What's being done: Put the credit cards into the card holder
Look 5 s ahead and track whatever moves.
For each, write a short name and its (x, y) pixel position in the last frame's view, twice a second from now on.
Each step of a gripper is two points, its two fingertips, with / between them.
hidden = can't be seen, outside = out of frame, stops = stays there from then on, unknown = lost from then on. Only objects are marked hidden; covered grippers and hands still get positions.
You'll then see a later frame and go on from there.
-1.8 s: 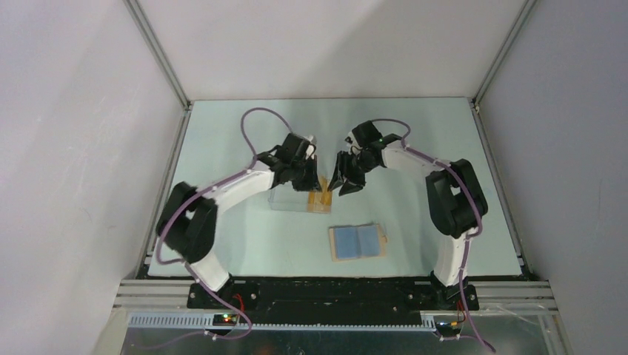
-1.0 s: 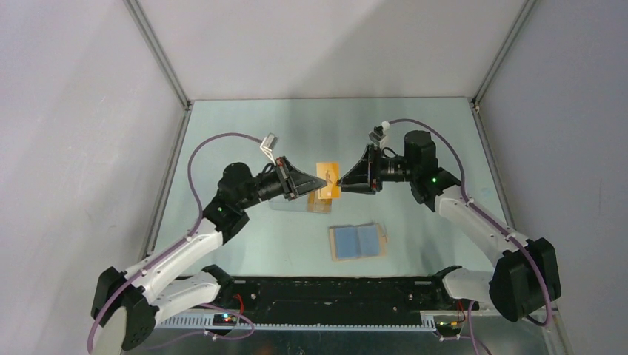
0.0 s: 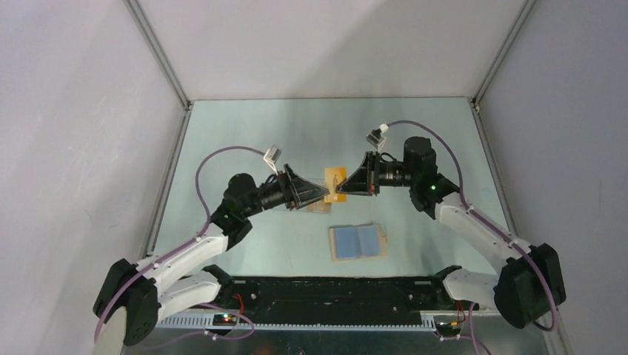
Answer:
orange credit card: (336, 184) (367, 230) (366, 230) (363, 230) (361, 235) (363, 242) (359, 246) (354, 247) stops
robot's left gripper: (324, 195)/(328, 190) (325, 233)/(337, 225) (328, 236)/(333, 234) (329, 238)/(331, 237) (332, 237)/(332, 237) (333, 236)/(333, 236) (333, 236)/(333, 236) (332, 237)/(332, 237) (329, 241)/(329, 241) stops
robot's right gripper: (337, 189)/(337, 189) (367, 234)/(367, 234) (366, 234)/(366, 234) (365, 234)/(365, 234) (361, 238)/(361, 238) (364, 246)/(364, 246) (359, 250)/(359, 250) (355, 251)/(355, 251) (351, 250)/(351, 250) (348, 246)/(354, 249) (345, 246)/(356, 248)

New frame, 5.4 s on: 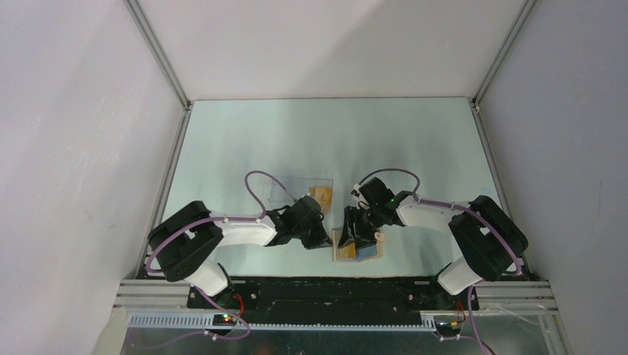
robot's left gripper: (332, 244)/(332, 244) (324, 244)/(331, 241) (342, 239)/(346, 238) (341, 242)/(348, 240) (339, 242)/(350, 238) (344, 242)/(348, 241) (350, 241)/(356, 240) (366, 239)/(375, 238) (380, 250)/(390, 249) (364, 225)/(377, 222) (302, 188)/(311, 182)
robot's right gripper: (339, 247)/(350, 249) (347, 249)/(363, 249) (356, 250)/(360, 250) (359, 252)/(359, 252) (359, 252)/(359, 252) (359, 253)/(359, 253) (358, 239)/(362, 239) (378, 225)/(383, 226) (385, 222)/(391, 224) (377, 221)/(387, 223) (343, 200)/(352, 202)

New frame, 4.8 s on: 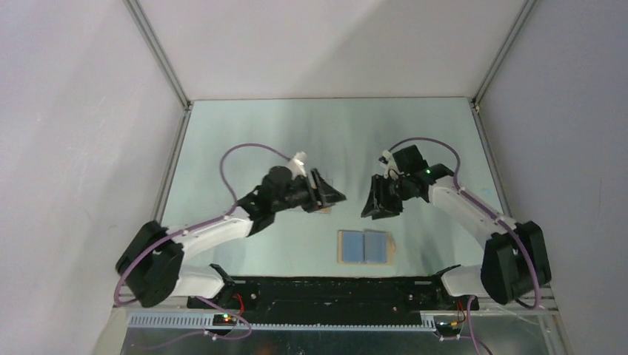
robot's left gripper: (335, 201)/(345, 196) (297, 187)/(306, 183) (307, 195)/(312, 193) (310, 202)/(315, 200) (312, 199)/(315, 198) (314, 198)/(317, 197) (317, 200)/(318, 200) (318, 197)/(318, 197) (312, 197)/(317, 195) (317, 196)/(320, 195) (319, 198)/(320, 198)
robot's right gripper: (363, 215)/(372, 217) (333, 194)/(341, 197) (326, 191)/(331, 193) (326, 194)/(329, 195) (327, 185)/(334, 188) (332, 189)/(337, 191) (330, 195)/(333, 196) stops

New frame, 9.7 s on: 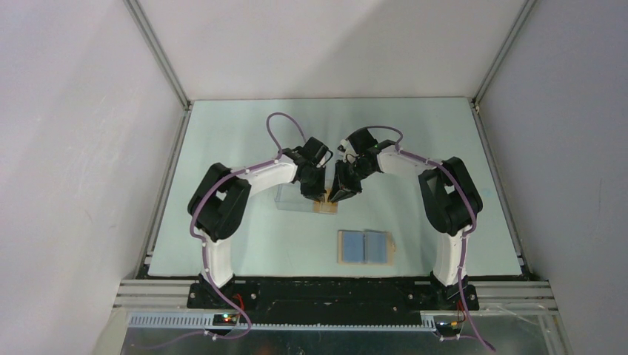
robot's left gripper: (322, 200)/(323, 200) (324, 201)/(324, 201) (329, 194)/(330, 194) (317, 200)/(321, 199) (319, 199)/(322, 198) (322, 202)/(324, 202) (326, 201)/(326, 201) (326, 200)/(326, 200) (328, 198)/(328, 198) (332, 195)/(335, 195) (329, 197)/(337, 197)
robot's right gripper: (329, 200)/(331, 201) (329, 200)/(331, 201) (329, 200)/(331, 201) (339, 181)/(345, 184) (339, 201)/(344, 203) stops

